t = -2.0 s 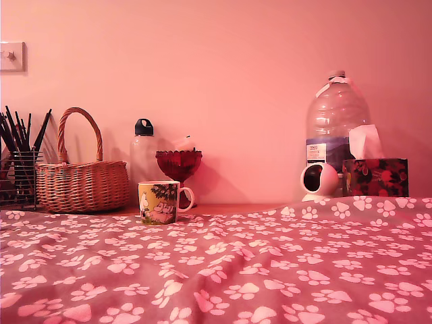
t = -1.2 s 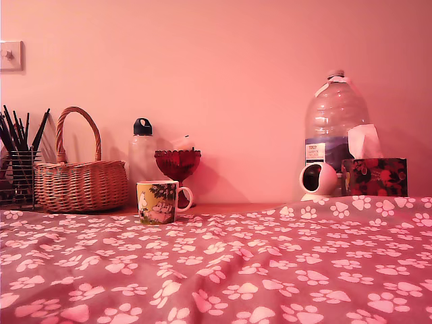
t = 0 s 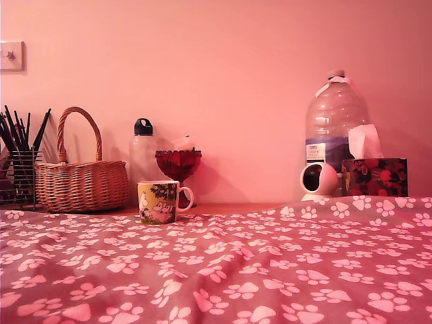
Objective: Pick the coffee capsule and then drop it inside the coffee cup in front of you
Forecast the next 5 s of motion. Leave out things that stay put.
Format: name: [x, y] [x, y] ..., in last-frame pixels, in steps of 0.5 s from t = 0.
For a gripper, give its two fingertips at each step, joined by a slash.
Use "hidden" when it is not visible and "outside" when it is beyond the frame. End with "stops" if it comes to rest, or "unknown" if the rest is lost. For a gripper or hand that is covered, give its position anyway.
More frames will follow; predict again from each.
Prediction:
gripper: outside outside outside outside outside outside outside/[4, 220] outside/[6, 221] outside/[1, 224] outside/[3, 225] outside/[10, 221]

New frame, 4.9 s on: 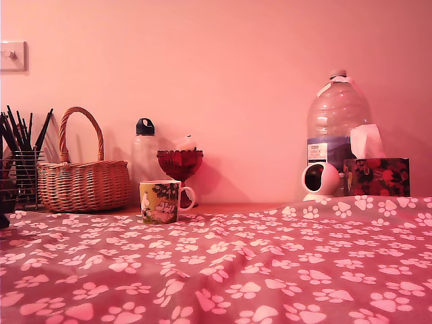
dark coffee capsule: hidden hidden hidden [86, 162] [105, 161] [108, 162] [104, 176] [118, 145] [129, 133] [140, 129] [148, 141]
gripper: outside/[6, 224] [9, 206]/[22, 205] [15, 181]/[28, 180] [77, 167]/[89, 166] [112, 167]/[123, 165] [110, 167]/[122, 166] [110, 184]/[122, 182] [122, 160]/[133, 158] [132, 142]/[143, 139] [144, 139]/[154, 137] [151, 152]/[161, 151]

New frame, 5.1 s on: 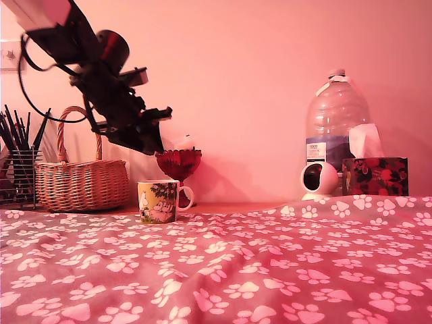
dark coffee capsule: [150, 143] [157, 165] [154, 167] [154, 167] hidden hidden hidden hidden hidden hidden hidden
gripper: [153, 153]/[163, 152] [158, 174]/[168, 173] [155, 177]/[165, 176] [155, 177]/[165, 176] [148, 179]/[168, 178] [143, 177]/[171, 178] [151, 172]/[162, 171] [150, 104]/[150, 104] [122, 80]/[122, 80] [92, 74]/[92, 74] [70, 99]/[70, 99]

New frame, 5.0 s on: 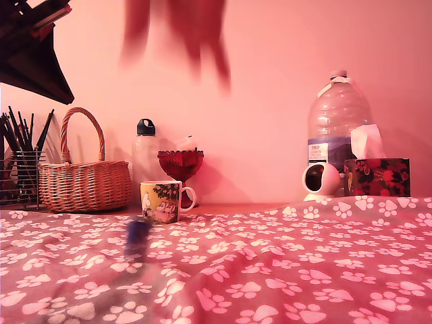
blue coffee capsule: [138, 238] [111, 239] stops
gripper: [70, 99]/[70, 99] [67, 103]/[67, 102] [100, 101]/[100, 101] [80, 151]/[84, 150] [52, 159]/[87, 149] [41, 157]/[86, 147] [45, 156]/[89, 145] [85, 190]/[124, 181] [86, 225]/[124, 217] [109, 245]/[145, 238] [110, 248]/[139, 244]

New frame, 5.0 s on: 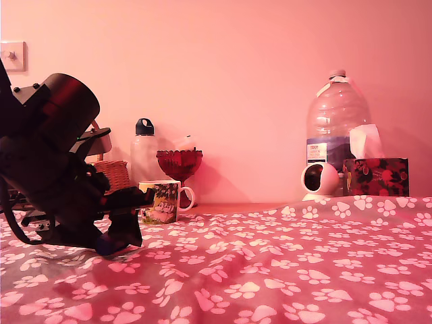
blue coffee capsule: [113, 240] [115, 238] [111, 196] [113, 175] [113, 169] [119, 157] [130, 141] [140, 124] [147, 139] [150, 155] [153, 168]
gripper: [110, 248]/[139, 244] [112, 246]/[128, 246] [111, 201]/[125, 202] [111, 183]/[125, 183] [111, 182]/[125, 182] [119, 133]/[132, 132] [122, 126]/[135, 123] [135, 133]/[147, 131] [144, 145]/[155, 143] [151, 169]/[161, 168] [152, 176]/[162, 175]

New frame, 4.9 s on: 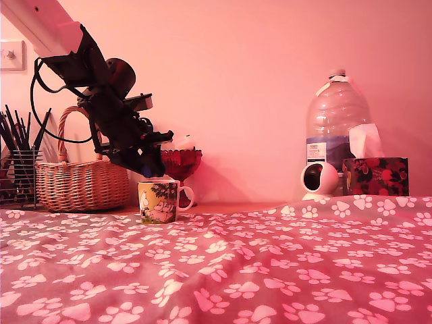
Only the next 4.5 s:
gripper: [152, 176]/[162, 175] [152, 177]/[162, 176] [152, 178]/[162, 176] [153, 173]/[175, 168] [155, 150]/[168, 146] [152, 120]/[153, 120] [129, 98]/[129, 98] [69, 122]/[69, 122] [24, 125]/[24, 125] outside

